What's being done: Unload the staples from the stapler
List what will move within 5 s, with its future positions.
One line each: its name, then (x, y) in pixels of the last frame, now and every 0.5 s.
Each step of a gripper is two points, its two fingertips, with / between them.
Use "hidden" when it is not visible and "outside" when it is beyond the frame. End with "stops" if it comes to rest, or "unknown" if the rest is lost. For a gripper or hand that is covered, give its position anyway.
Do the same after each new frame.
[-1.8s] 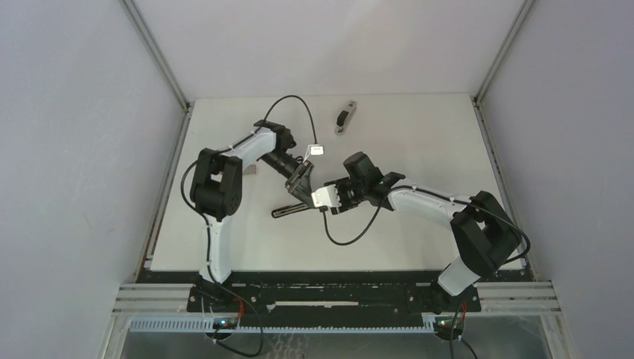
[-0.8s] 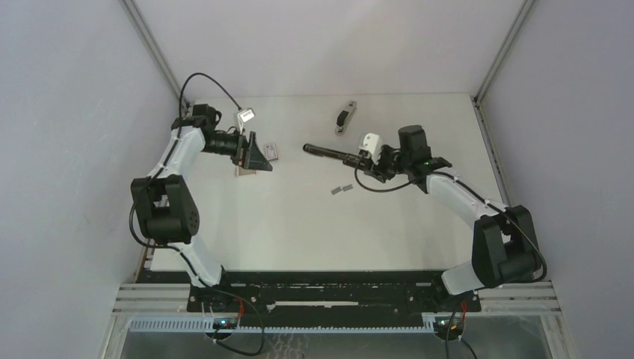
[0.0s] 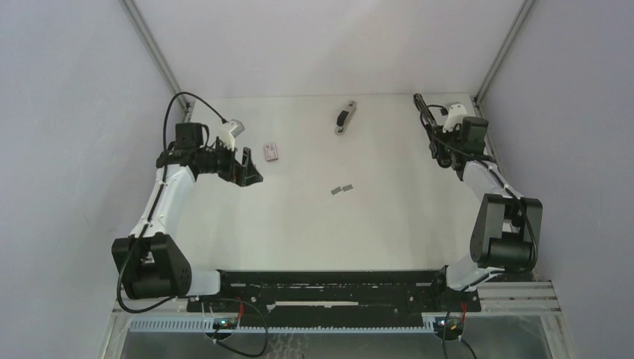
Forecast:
robot's right gripper: (431, 145)/(442, 143) (440, 151)/(451, 149) (437, 143)/(448, 141) (434, 138)/(444, 137) (434, 144)/(444, 143) (435, 146)/(445, 145) (434, 147)/(444, 146) (432, 149)/(444, 148) (432, 148)/(446, 146) (427, 141)/(447, 139) (376, 121)/(402, 113)

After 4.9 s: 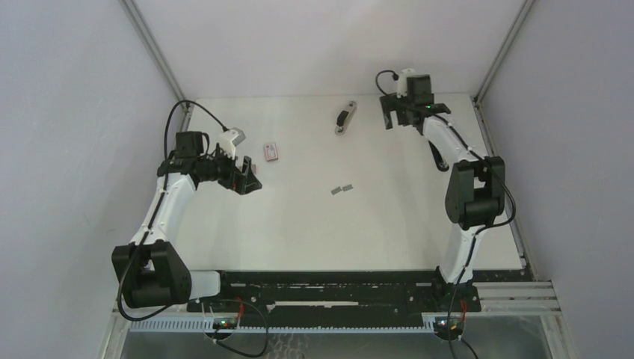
beige and black stapler: (346, 117) (346, 117) (346, 117) (346, 117) (346, 117) (346, 117) (347, 117) (355, 117) (358, 116) (361, 124) (365, 155)
robot's right gripper: (389, 121)/(415, 113) (351, 105)/(377, 101) (334, 108)/(359, 108) (335, 116)/(359, 116) (336, 115)/(356, 115) (337, 117)/(353, 117) (342, 118)/(350, 118) (353, 120)/(362, 121) (356, 121)/(362, 121) (360, 129)/(366, 128) (368, 156)/(375, 154)

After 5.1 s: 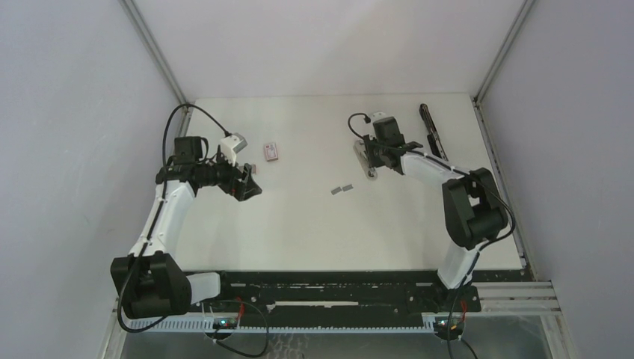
robot's left gripper: (244, 176)/(261, 190) (245, 176)/(261, 189) (246, 174)/(262, 188) (249, 174)/(265, 189) (282, 144)/(296, 162) (322, 132)/(332, 151) (345, 142)/(349, 165) (314, 152)/(322, 173) (279, 164)/(291, 185) stops
robot's right gripper: (369, 160)/(376, 158) (373, 171)/(380, 168) (374, 172)/(383, 168) (372, 176)/(389, 168) (395, 173)/(414, 167) (392, 153)/(412, 148) (401, 156)/(422, 152) (377, 166)/(391, 150) (371, 163)/(382, 149) (370, 169)/(375, 159) (365, 167)/(369, 160)

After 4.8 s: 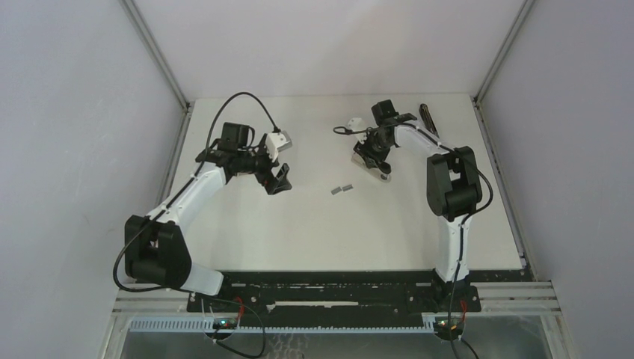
beige and black stapler: (371, 167) (365, 170) (352, 178) (350, 193) (349, 200) stops
silver staple strip: (336, 190) (336, 190) (336, 191) (337, 204) (338, 211) stops
silver staple strip: (348, 187) (348, 187) (348, 188) (348, 202) (349, 210) stops
robot's left gripper: (280, 166)/(292, 186) (280, 165)/(291, 186) (277, 164)/(289, 185) (270, 163)/(281, 185) (272, 165)/(282, 187) (289, 162)/(299, 183) (332, 162)/(340, 184) (356, 176)/(361, 199) (359, 184)/(364, 205) (362, 190)/(365, 206) (363, 194)/(364, 201)
robot's right gripper: (368, 167)/(372, 159) (361, 167)/(364, 161) (346, 177)/(347, 171) (343, 192)/(343, 186) (345, 205)/(344, 197) (360, 176)/(368, 156) (399, 164)/(422, 148) (416, 157)/(443, 145) (418, 160)/(444, 149) (420, 161)/(447, 150) (416, 163)/(440, 155)

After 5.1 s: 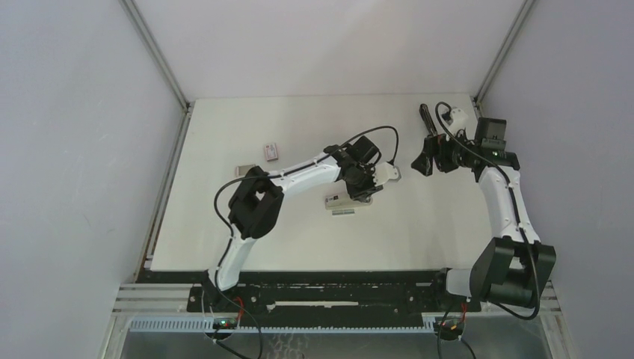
beige and black stapler: (349, 199) (343, 184) stops
robot's left gripper: (362, 193)/(364, 200) (356, 172)/(358, 179) (357, 171)/(359, 177) (355, 171)/(358, 177) (355, 172)/(358, 178) (357, 175)/(359, 181) (357, 174)/(359, 180) (356, 173)/(359, 180) (346, 167)/(348, 174) (330, 169)/(333, 175) (311, 178)/(314, 183)
robot's right gripper: (413, 164)/(436, 157) (390, 172)/(404, 173) (370, 172)/(374, 179) (367, 173)/(369, 181) (360, 175)/(362, 184) (358, 177)/(359, 187) (356, 180)/(357, 186) (358, 181)/(358, 183) (369, 178)/(369, 180) (374, 177)/(375, 179) (376, 176)/(376, 178)

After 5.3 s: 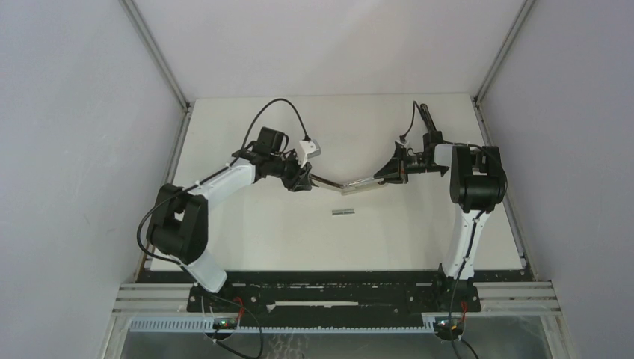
robot's left gripper: (307, 181)/(310, 187) (304, 185)/(308, 190) (306, 187)/(311, 191) (310, 191)/(315, 194) (307, 188)/(322, 198) (325, 174)/(334, 188) (344, 180)/(348, 191) (348, 190)/(350, 196) stops

